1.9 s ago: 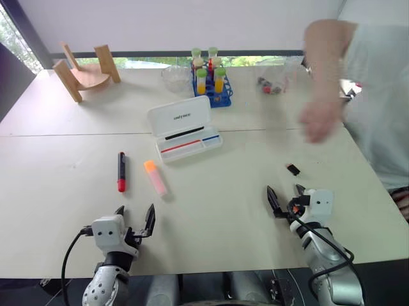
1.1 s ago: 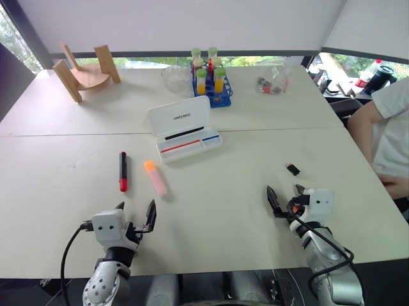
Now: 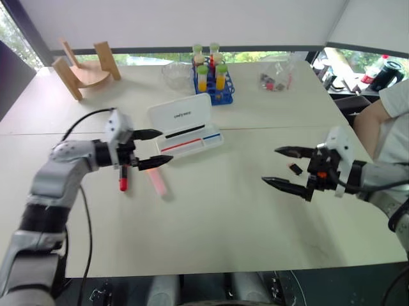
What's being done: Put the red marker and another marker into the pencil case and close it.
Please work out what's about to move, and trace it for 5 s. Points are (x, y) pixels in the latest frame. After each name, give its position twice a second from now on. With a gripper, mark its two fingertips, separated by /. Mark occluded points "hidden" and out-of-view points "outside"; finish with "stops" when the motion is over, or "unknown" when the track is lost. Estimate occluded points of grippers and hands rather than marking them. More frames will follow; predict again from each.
translucent white pencil case: (185, 128) (184, 126) (190, 133) (206, 159) (210, 169) stops
black marker with red cap: (123, 171) (122, 171) (122, 171) (122, 170) (122, 170) (121, 170) (120, 171) (120, 166) (120, 160) (136, 134) (163, 150)
left gripper: (163, 133)/(173, 157) (187, 148)/(194, 168) (190, 157)/(192, 161) (202, 187)/(204, 191) (203, 198)/(205, 202) (191, 179)/(196, 189) (165, 133)/(178, 158) (148, 133)/(158, 152) (132, 144)/(139, 152) (142, 122)/(151, 129) (171, 131)/(178, 146)
right gripper: (261, 178)/(274, 150) (256, 164)/(272, 138) (253, 156)/(270, 129) (254, 154)/(271, 127) (253, 153)/(270, 127) (252, 153)/(269, 127) (252, 152)/(268, 125) (255, 160)/(266, 130) (259, 171)/(264, 137) (262, 172)/(265, 136) (263, 171)/(269, 136)

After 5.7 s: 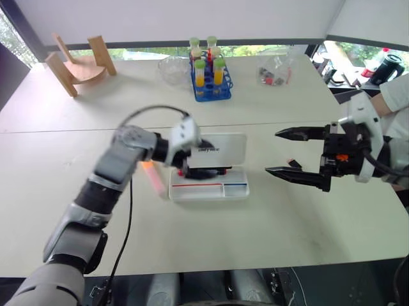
pink highlighter with orange cap: (153, 175) (156, 174) (159, 174) (154, 176) (154, 180) (181, 188) (197, 193) stops
small black eraser: (294, 164) (297, 166) (298, 166) (297, 167) (292, 165) (295, 165) (295, 165) hidden (293, 166) (289, 165) (272, 168)
left gripper: (214, 145)/(219, 173) (125, 152)/(150, 148) (140, 162)/(161, 156) (149, 167)/(157, 165) (155, 169)/(162, 175) (192, 179)/(192, 193) (203, 175)/(202, 192) (186, 147)/(190, 174) (159, 145)/(168, 174) (148, 157)/(160, 187) (144, 157)/(157, 186)
right gripper: (265, 169)/(274, 135) (257, 174)/(265, 140) (253, 174)/(260, 139) (249, 172)/(258, 137) (252, 166)/(261, 132) (257, 162)/(267, 129) (263, 161)/(276, 130) (270, 158)/(286, 132) (280, 160)/(300, 142) (280, 167)/(293, 155) (268, 169)/(269, 163)

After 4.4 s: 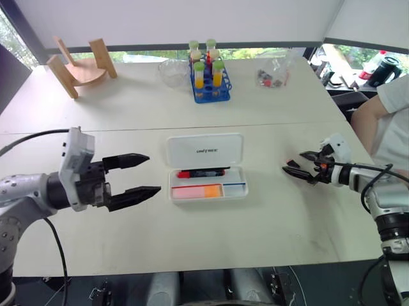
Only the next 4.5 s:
translucent white pencil case: (206, 168) (206, 168) (206, 168) (206, 168) (208, 168) (207, 168) (208, 168) (206, 168) (210, 183) (204, 184)
small black eraser: (293, 165) (279, 163) (255, 179) (236, 193) (237, 194) (237, 194) (238, 194) (236, 193) (240, 194) hidden
left gripper: (150, 158)/(162, 188) (143, 155)/(155, 184) (147, 162)/(160, 191) (150, 169)/(163, 199) (137, 161)/(152, 188) (136, 141)/(150, 159) (153, 139)/(159, 149) (186, 134)/(185, 138) (189, 172)/(190, 175) (182, 178)/(183, 181)
right gripper: (282, 168)/(299, 154) (273, 164)/(276, 160) (252, 183)/(251, 173) (234, 201)/(230, 178) (256, 174)/(256, 143) (254, 180)/(260, 150) (254, 179)/(261, 148) (259, 182)/(267, 150) (261, 181)/(270, 150) (258, 182)/(266, 151)

